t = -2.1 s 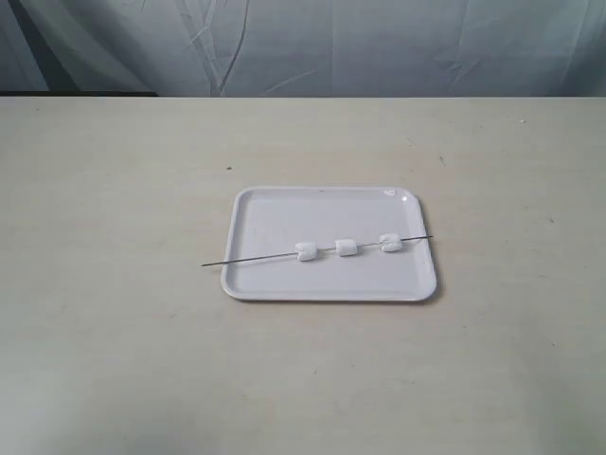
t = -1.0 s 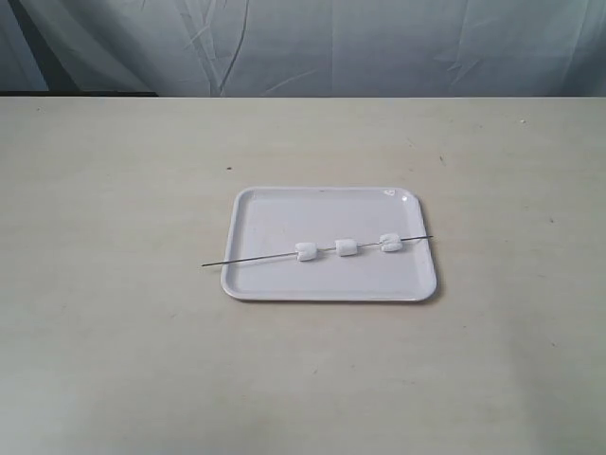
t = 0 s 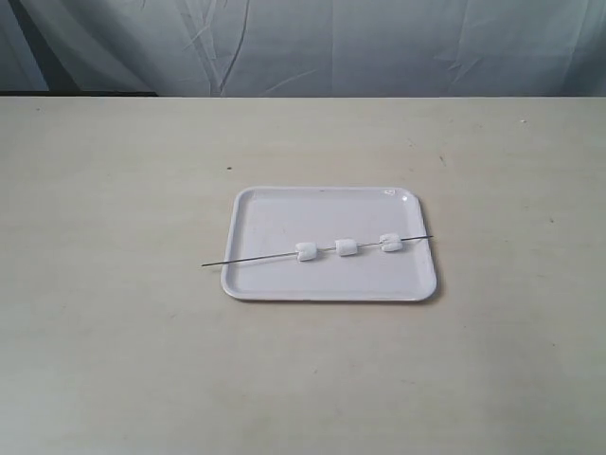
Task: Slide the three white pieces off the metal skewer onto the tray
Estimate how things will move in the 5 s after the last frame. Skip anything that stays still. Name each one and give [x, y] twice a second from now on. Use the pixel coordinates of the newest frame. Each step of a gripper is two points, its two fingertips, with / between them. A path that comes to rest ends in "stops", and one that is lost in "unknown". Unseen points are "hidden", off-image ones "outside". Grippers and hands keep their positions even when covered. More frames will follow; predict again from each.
metal skewer: [318, 251] [318, 251] [318, 251] [318, 251] [318, 250] [318, 250] [317, 245] [314, 237] [309, 230] [305, 236] [292, 235]
white marshmallow piece: [390, 243] [390, 243] [390, 243] [390, 243] [390, 243] [391, 244] [387, 233] [382, 214] [380, 202] [374, 219] [353, 230]
white marshmallow piece: [346, 247] [346, 247] [346, 247] [346, 247] [346, 247] [346, 247] [344, 240] [341, 228] [339, 219] [335, 228] [319, 233]
white marshmallow piece: [306, 251] [306, 251] [306, 251] [306, 251] [305, 250] [305, 250] [305, 247] [303, 240] [298, 234] [296, 238] [285, 234]
robot's left gripper: outside [88, 30]/[119, 67] [230, 199]/[244, 230] [261, 216]/[275, 247] [256, 243]/[269, 275] [253, 247]/[263, 270] [256, 256]/[257, 258] [262, 259]/[262, 261] [249, 257]/[250, 258] [246, 251]/[247, 253] [237, 240]/[238, 241]
robot's right gripper: outside outside [503, 150]/[533, 128] [503, 189]/[531, 169] [503, 190]/[531, 170] [495, 192]/[524, 173] [490, 193]/[519, 175] [435, 208]/[467, 202] [375, 199]/[397, 217] [366, 196]/[388, 215] [371, 240]/[393, 259]

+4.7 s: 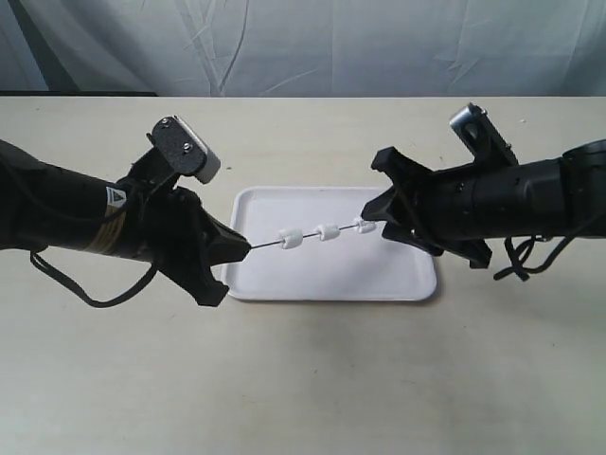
metal skewer: [299, 237] [291, 235] [295, 241] [299, 245] [286, 261] [269, 288] [262, 300] [247, 295] [243, 290] [268, 282] [275, 275]
white marshmallow piece: [365, 225] [351, 233] [356, 239] [361, 246] [351, 250] [337, 252] [329, 252] [314, 246] [312, 238] [346, 224] [352, 218]
white marshmallow piece: [328, 232] [317, 234] [322, 241] [327, 246] [315, 256] [299, 272] [292, 279] [279, 272] [277, 264] [305, 252] [313, 246]
white marshmallow piece: [291, 238] [284, 234] [288, 240] [292, 244] [278, 263] [261, 290] [254, 302] [238, 301] [233, 299] [258, 292] [263, 286]
robot's left gripper: [242, 247]/[243, 249] [237, 234]/[239, 235] [241, 239]/[242, 240] [247, 239]/[248, 240] [228, 268]/[229, 269] [217, 319]/[218, 320] [208, 343]/[210, 345] [197, 347]/[198, 348] [194, 319]/[195, 320] [216, 321]/[217, 322] [221, 314]/[222, 315]
robot's right gripper: [365, 213]/[386, 232] [371, 242]/[394, 260] [369, 248]/[391, 266] [353, 244]/[374, 263] [336, 240]/[358, 253] [330, 211]/[351, 223] [330, 214]/[352, 225] [328, 216]/[349, 227] [345, 253]/[367, 268] [337, 221]/[359, 236] [345, 220]/[367, 236]

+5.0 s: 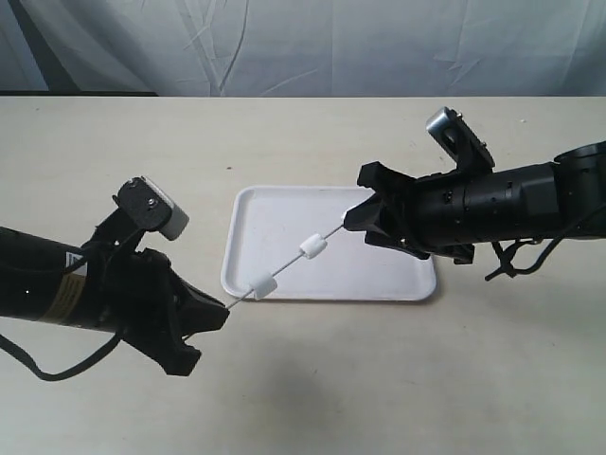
metal skewer: [275, 275] [280, 274] [282, 274] [285, 270] [286, 266] [275, 263] [259, 274] [259, 246] [265, 245] [275, 239] [281, 236]
white marshmallow piece: [352, 218] [356, 217] [358, 216] [361, 211] [362, 201] [361, 173] hidden hidden [342, 263] stops
white marshmallow piece: [313, 246] [320, 245] [321, 245] [324, 241] [323, 235] [310, 228] [291, 241] [287, 211] [293, 211] [302, 206] [308, 203]
white marshmallow piece: [263, 286] [269, 285] [271, 285] [274, 281] [275, 276] [266, 275] [248, 287] [250, 258] [258, 257] [267, 251] [272, 249]
robot's left gripper: [221, 314]/[222, 315] [227, 313]/[228, 315] [228, 313]/[229, 315] [227, 314]/[228, 315] [223, 319]/[224, 321] [221, 320]/[222, 321] [200, 342]/[202, 344] [210, 314]/[211, 315] [218, 302]/[219, 303] [226, 303]/[227, 304] [232, 299]/[234, 300]
robot's right gripper: [345, 220]/[367, 236] [342, 210]/[363, 227] [347, 213]/[357, 222] [350, 205]/[360, 212] [358, 196]/[367, 203] [357, 158]/[365, 164] [383, 134]/[390, 139] [345, 250]/[356, 255] [294, 234]/[316, 245] [283, 213]/[305, 224] [287, 206]/[310, 218]

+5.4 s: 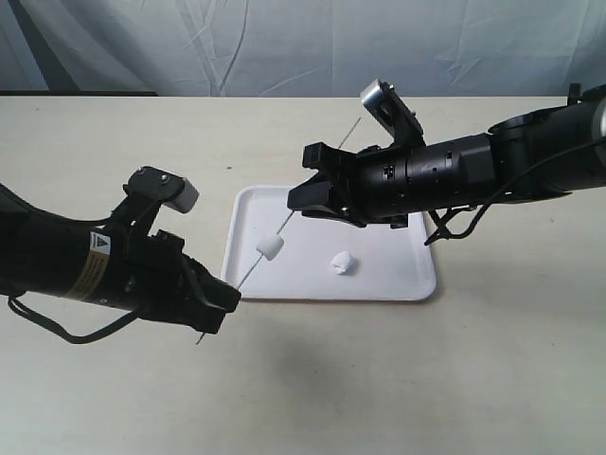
metal skewer: [279, 231] [280, 237] [281, 254] [269, 244] [257, 233] [278, 210] [307, 183] [312, 181] [312, 181] [306, 201] [296, 251]
white marshmallow piece: [307, 194] [311, 192] [346, 165] hidden hidden hidden [332, 234] stops
white marshmallow piece: [270, 246] [271, 251] [272, 267] [261, 257] [249, 247] [271, 224] [300, 197] [305, 200] [305, 202] [313, 196] [355, 162]
robot's left gripper: [233, 299]/[234, 300] [232, 310]/[233, 311] [228, 336]/[229, 337] [215, 368]/[216, 369] [204, 320]/[205, 321] [224, 308]/[226, 309] [268, 259]/[269, 259] [278, 262]/[279, 262] [273, 261]/[274, 262] [265, 300]/[266, 300] [254, 335]/[255, 336]
robot's right gripper: [291, 200]/[303, 207] [303, 199]/[310, 203] [336, 170]/[341, 174] [363, 102]/[368, 106] [371, 167]/[377, 170] [341, 232]/[354, 237] [294, 206]/[316, 219] [295, 196]/[308, 205] [298, 196]/[304, 200] [300, 194]/[305, 197] [347, 162]/[351, 166]

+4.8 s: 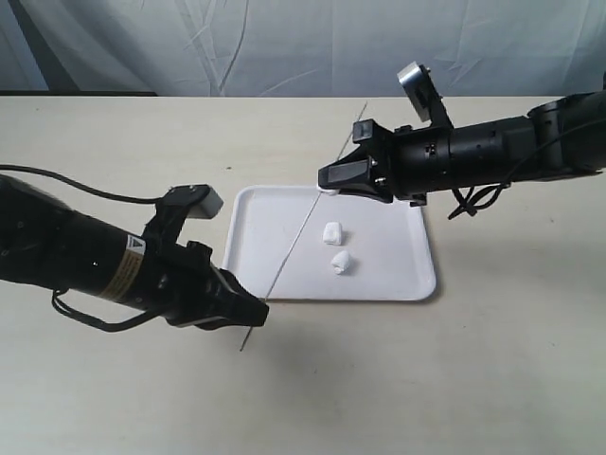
metal skewer: [304, 227] [283, 287] [287, 275] [276, 235] [276, 234] [275, 248] stops
white marshmallow piece: [329, 184] [395, 130] [418, 151] [382, 233] [351, 247] stops
robot's left gripper: [259, 321]/[260, 321] [246, 356]/[247, 356] [238, 359]/[239, 359] [241, 305]/[242, 306] [250, 297]/[252, 296] [247, 309]/[261, 308] [242, 271]/[261, 269] [88, 107]/[109, 105] outside outside outside
robot's right gripper: [324, 176]/[329, 180] [381, 138]/[385, 143] [417, 130]/[421, 133] [374, 230]/[382, 232] [360, 233]/[382, 239] [361, 204]/[387, 210] [382, 157]/[407, 164] [494, 69]/[494, 69] outside outside outside

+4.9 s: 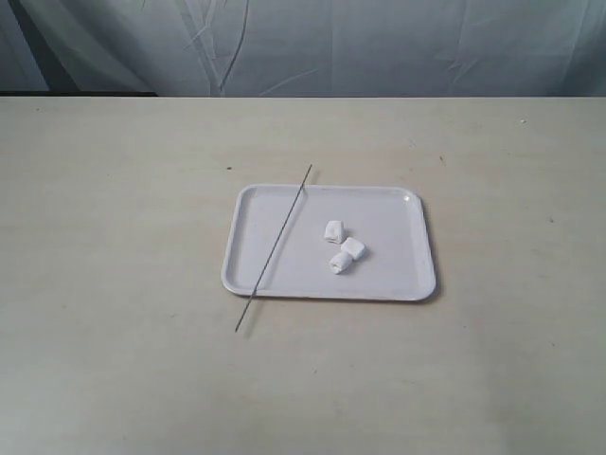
robot's left gripper: outside outside outside outside/[25, 263] outside/[28, 266] outside/[28, 266] outside/[28, 266] outside/[28, 266] outside/[15, 261] outside outside

